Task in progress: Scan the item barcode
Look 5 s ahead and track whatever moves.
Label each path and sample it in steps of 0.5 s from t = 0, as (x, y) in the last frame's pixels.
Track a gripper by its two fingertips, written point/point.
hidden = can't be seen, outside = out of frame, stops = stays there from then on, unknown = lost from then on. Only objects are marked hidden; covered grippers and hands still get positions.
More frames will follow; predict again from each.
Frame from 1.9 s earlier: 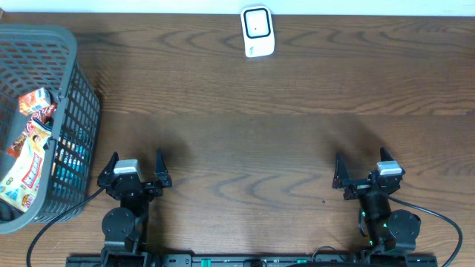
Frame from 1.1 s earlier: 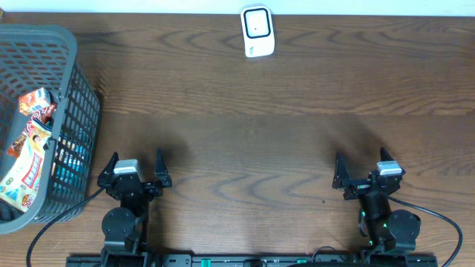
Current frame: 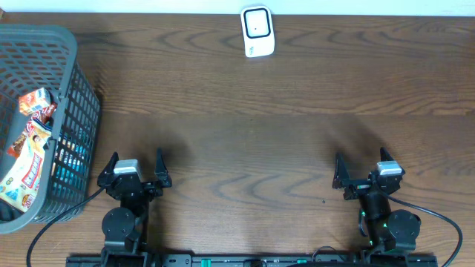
robot's left gripper: (118, 152)/(158, 149) (118, 152)/(158, 149) (118, 152)/(158, 149) (118, 152)/(158, 149) (117, 152)/(157, 148) (117, 152)/(157, 148) (114, 145)/(155, 142) (117, 125)/(158, 122) (117, 111)/(160, 110) (112, 74)/(158, 73) (101, 62)/(153, 69)

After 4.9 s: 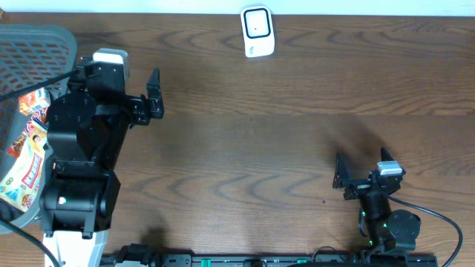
yellow and white snack bag: (25, 168) (25, 168) (25, 168) (25, 168) (25, 168) (25, 168) (25, 168) (24, 167) (22, 157) (17, 123) (36, 86)
robot's left gripper: (104, 61)/(155, 68) outside/(39, 58) outside/(7, 107) (21, 163)/(34, 125) (41, 182)/(39, 144) (38, 192)/(29, 156) (52, 196)/(45, 164) (39, 184)/(39, 182) (35, 176)/(35, 174) outside outside

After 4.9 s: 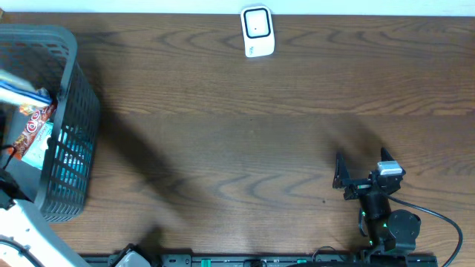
yellow and white snack bag: (15, 89) (122, 76) (200, 81) (235, 114) (257, 133) stops
light teal wipes packet: (42, 145) (42, 145) (42, 145) (42, 145) (42, 145) hidden (41, 144) (41, 140) (40, 135) (33, 104) (15, 36)
robot's left gripper: outside (128, 54)/(129, 53) (213, 96)/(215, 96) (229, 118)/(253, 125) (168, 58)/(210, 64) outside/(15, 79) (22, 162)/(35, 126) (41, 168)/(59, 138) (49, 153)/(50, 152) (4, 128)/(5, 126) (11, 55)/(12, 53)

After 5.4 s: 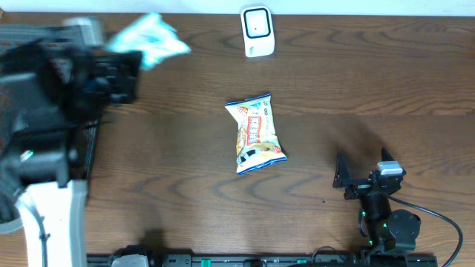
light teal wipes packet: (147, 42) (214, 94) (219, 125) stops
blue mouthwash bottle: hidden (68, 160) (68, 160) (68, 160) (68, 160) (68, 160) (68, 160) (69, 160) (70, 160) (72, 159) (76, 137)
robot's left gripper: (142, 53)/(144, 53) (203, 103)/(205, 103) (200, 129)/(217, 127) (167, 87)/(204, 87) outside/(23, 44) (25, 169)/outside (67, 165)/(43, 143) (80, 172)/(59, 152) (76, 180)/(59, 160) (61, 181)/(52, 162) (43, 164)/(36, 141)

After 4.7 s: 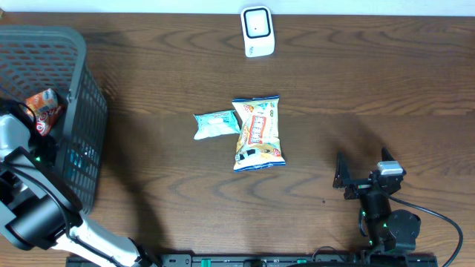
blue mouthwash bottle: (74, 158) (77, 119) (79, 81) (122, 74) (191, 88) (260, 102) (280, 110) (288, 115) stops
robot's left gripper: (59, 179)/(53, 159) (14, 145)/(3, 118) outside (169, 63)/(183, 42) (250, 95)/(270, 89) (265, 103)/(287, 103) (258, 97)/(289, 99) (195, 56)/(236, 60) (108, 58)/(154, 49) (101, 61)/(146, 51) (88, 67)/(133, 53)

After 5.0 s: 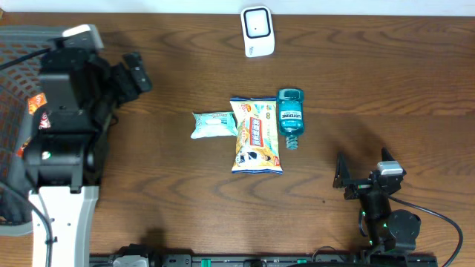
robot's left gripper: (88, 67)/(133, 53) (4, 103)/(39, 66) outside/(0, 98) (29, 159)/(19, 123) (51, 160)/(38, 130) (46, 146)/(46, 145) (43, 139)/(42, 138) (22, 145)/(17, 110) (42, 152)/(29, 120) (46, 145)/(45, 142) (58, 158)/(57, 157)

